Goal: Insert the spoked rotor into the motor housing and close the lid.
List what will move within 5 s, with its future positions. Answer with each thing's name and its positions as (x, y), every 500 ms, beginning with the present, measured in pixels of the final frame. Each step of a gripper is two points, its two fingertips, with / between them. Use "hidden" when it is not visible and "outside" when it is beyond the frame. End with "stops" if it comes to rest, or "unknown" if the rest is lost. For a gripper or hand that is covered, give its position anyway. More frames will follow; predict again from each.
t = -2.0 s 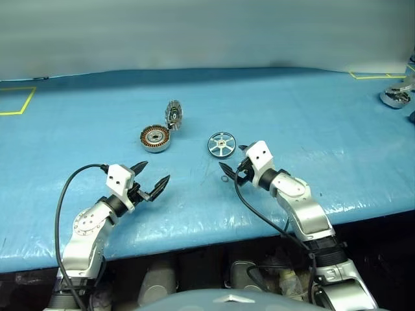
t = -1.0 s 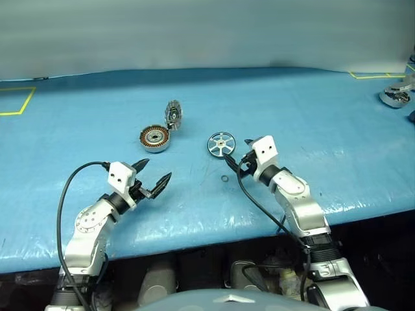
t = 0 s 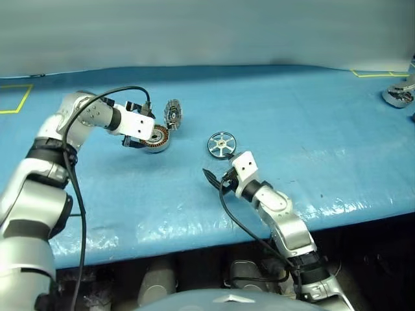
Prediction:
motor housing with copper coils: (155, 138) (156, 137) (157, 137) (158, 137) (158, 137) (158, 137) (155, 139) (154, 140) (165, 143) (180, 157) (181, 167)
round motor lid with circuit board: (173, 115) (174, 114) (175, 113) (176, 113) (176, 113) (176, 113) (172, 113) (171, 114) (181, 115) (185, 124) (184, 133)
left gripper: (153, 119)/(149, 146) (157, 126)/(144, 154) (150, 131)/(132, 159) (153, 133)/(134, 159) (163, 130)/(143, 155) (163, 129)/(142, 153) (162, 130)/(144, 154) (161, 130)/(148, 154) (171, 132)/(160, 157) (184, 143)/(178, 172) (184, 153)/(178, 183)
right gripper: (202, 168)/(225, 154) (206, 167)/(229, 154) (209, 167)/(232, 154) (209, 173)/(231, 157) (209, 179)/(229, 162) (211, 181)/(230, 164) (212, 181)/(231, 163) (213, 179)/(233, 162) (213, 175)/(233, 159) (217, 174)/(239, 161) (220, 174)/(242, 161)

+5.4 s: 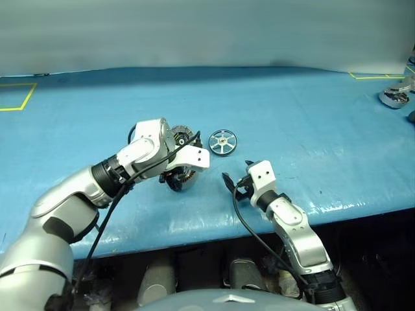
round motor lid with circuit board: (183, 141) (188, 142) stops
small metal ring washer: (226, 176) (226, 176) (226, 176) (226, 176) (224, 176) (224, 176) (203, 173) (184, 175) (179, 175) stops
left gripper: (184, 160)/(178, 191) (175, 160)/(176, 191) (164, 163)/(175, 189) (154, 181)/(171, 200) (164, 180)/(181, 203) (166, 184)/(181, 208) (165, 190)/(180, 214) (161, 193)/(176, 217) stops
right gripper: (222, 173)/(245, 161) (220, 175)/(243, 164) (218, 179)/(240, 168) (215, 182)/(237, 171) (217, 176)/(232, 169) (220, 177)/(228, 173) (199, 175)/(205, 170) (181, 178)/(186, 172) (177, 178)/(182, 172) (176, 178)/(181, 171) (173, 177)/(179, 169)

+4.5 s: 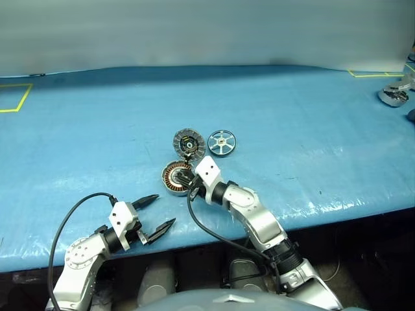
right gripper: (176, 178)/(181, 171) (173, 177)/(179, 169) (174, 173)/(177, 171) (174, 175)/(176, 173) (173, 178)/(176, 175) (182, 169)/(185, 166) (179, 170)/(182, 168) (178, 172)/(181, 170) (178, 172)/(180, 170) (175, 171)/(178, 169) (175, 174)/(178, 170)

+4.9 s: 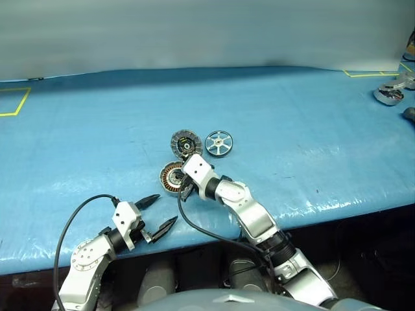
spoked rotor: (219, 144) (219, 144) (220, 144) (220, 144) (218, 143) (217, 143) (215, 143) (207, 154) (198, 167) (190, 172) (188, 170)
left gripper: (160, 195)/(178, 216) (161, 195)/(179, 216) (162, 194)/(180, 216) (163, 194)/(180, 216) (164, 194)/(181, 216) (163, 194)/(181, 215) (162, 194)/(180, 215) (159, 193)/(178, 213) (156, 191)/(174, 211) (148, 187)/(168, 207) (150, 188)/(169, 208)
right gripper: (174, 173)/(177, 170) (177, 177)/(183, 169) (179, 180)/(189, 168) (187, 172)/(195, 161) (216, 165)/(224, 157) (216, 154)/(223, 147) (216, 150)/(220, 145) (211, 161)/(214, 157) (204, 176)/(206, 172) (197, 181)/(199, 178) (195, 177)/(197, 174)

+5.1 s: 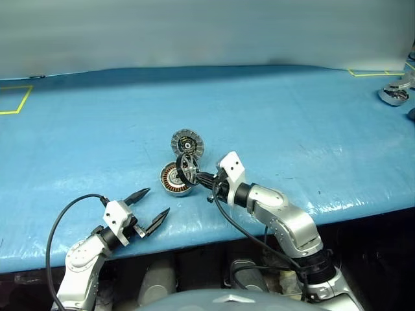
spoked rotor: (188, 170) (184, 168) (181, 170) (178, 172) (176, 174) (174, 176) (173, 176) (172, 175) (172, 170) (177, 172) (177, 174)
right gripper: (195, 176)/(197, 173) (191, 174)/(194, 171) (189, 176)/(191, 172) (185, 177)/(188, 171) (180, 177)/(186, 167) (174, 176)/(184, 163) (172, 177)/(182, 165) (173, 175)/(178, 168) (174, 171)/(177, 165) (177, 174)/(181, 167) (177, 175)/(182, 168)

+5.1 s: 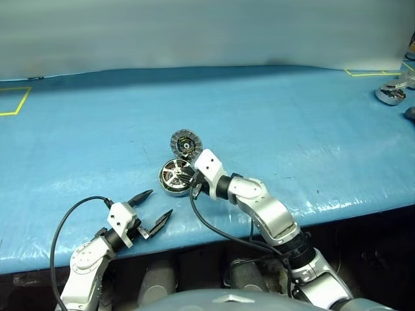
round motor lid with circuit board: (186, 145) (187, 145) (186, 145) (185, 145) (184, 146) (186, 146) (180, 156) (172, 168) (172, 176) stops
left gripper: (153, 190)/(172, 209) (154, 190)/(173, 209) (153, 190)/(172, 208) (153, 189)/(172, 207) (151, 190)/(171, 208) (152, 189)/(172, 208) (143, 186)/(164, 203) (132, 183)/(155, 199) (130, 184)/(153, 200) (138, 183)/(160, 200) (145, 185)/(166, 201)
right gripper: (177, 176)/(182, 168) (181, 173)/(187, 164) (208, 171)/(210, 168) (179, 173)/(182, 170) (172, 176)/(174, 173) (196, 161)/(198, 159) (196, 164)/(198, 162) (176, 165)/(178, 163) (171, 176)/(172, 173) (160, 180)/(178, 159) (161, 179)/(177, 159)

